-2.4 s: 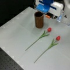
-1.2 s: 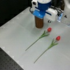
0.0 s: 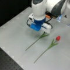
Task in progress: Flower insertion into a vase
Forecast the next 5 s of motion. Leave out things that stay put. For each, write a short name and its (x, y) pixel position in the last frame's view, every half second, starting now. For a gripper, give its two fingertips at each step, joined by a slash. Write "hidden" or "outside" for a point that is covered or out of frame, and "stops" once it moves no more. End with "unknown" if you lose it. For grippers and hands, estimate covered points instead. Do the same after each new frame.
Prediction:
red tulip: (40, 38) (40, 38) (40, 38) (40, 38) (40, 38) (40, 38) (41, 38) (41, 35) (42, 31) (42, 26) (43, 18)
gripper: (37, 29)/(45, 33) (36, 31)/(43, 35) (37, 33)/(44, 37) (37, 36)/(43, 40) (37, 36)/(43, 40) (39, 38)/(41, 39) (40, 38)/(41, 39) (41, 35)/(42, 35) (42, 32)/(42, 32) (42, 26)/(43, 27) (42, 19)/(43, 20)

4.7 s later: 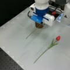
red tulip: (42, 24) (43, 15) (44, 8) (43, 4) (42, 0) hidden hidden hidden hidden hidden (46, 0)
gripper: (42, 24)/(43, 24) (43, 16)/(43, 16) (43, 9)/(43, 9) (41, 6)/(42, 6) (42, 0)/(43, 0) outside outside outside outside outside outside

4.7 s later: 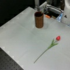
red tulip: (47, 0) (46, 0) (45, 0) (43, 2) (42, 4) (41, 7) (41, 8) (40, 9) stops
gripper: outside outside outside outside outside (42, 7)/(42, 7) (40, 9)/(41, 10) (36, 9)/(42, 12) (34, 13)/(41, 16) (36, 17)/(43, 20) (37, 20)/(45, 23)

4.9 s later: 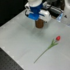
red tulip: (49, 48) (49, 48) (49, 48) (49, 48) (49, 48) (49, 48) (49, 48) (48, 48) (47, 48) (46, 48) (48, 48)
gripper: (37, 19)/(45, 23) (41, 24)/(49, 29) (44, 31)/(53, 36) (45, 36)/(54, 40) (45, 38)/(53, 43) (45, 42)/(52, 47) (44, 44)/(51, 49) (44, 45)/(50, 51) (44, 46)/(47, 49) (46, 48)/(46, 49) (47, 48)/(47, 49)

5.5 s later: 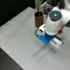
red tulip: (48, 42) (48, 33) (47, 25) (47, 21) (46, 12) (45, 4) (45, 1) hidden hidden (45, 0) (44, 1)
gripper: (48, 43)/(48, 43) (46, 33)/(46, 33) (47, 27)/(47, 27) (47, 22)/(47, 23) (46, 14)/(46, 14) (43, 4)/(44, 4) (44, 1)/(44, 1) outside outside outside outside

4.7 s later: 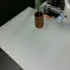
red tulip: (45, 0) (44, 2) (43, 2) (43, 3) (42, 5) (42, 7) (41, 8) (41, 9) (40, 9) (40, 9) (39, 9)
gripper: outside outside outside outside (43, 1)/(43, 1) (41, 6)/(41, 6) (40, 8)/(41, 8) (37, 11)/(39, 12) (33, 9)/(40, 12) (32, 9)/(40, 13) (31, 12)/(40, 16)

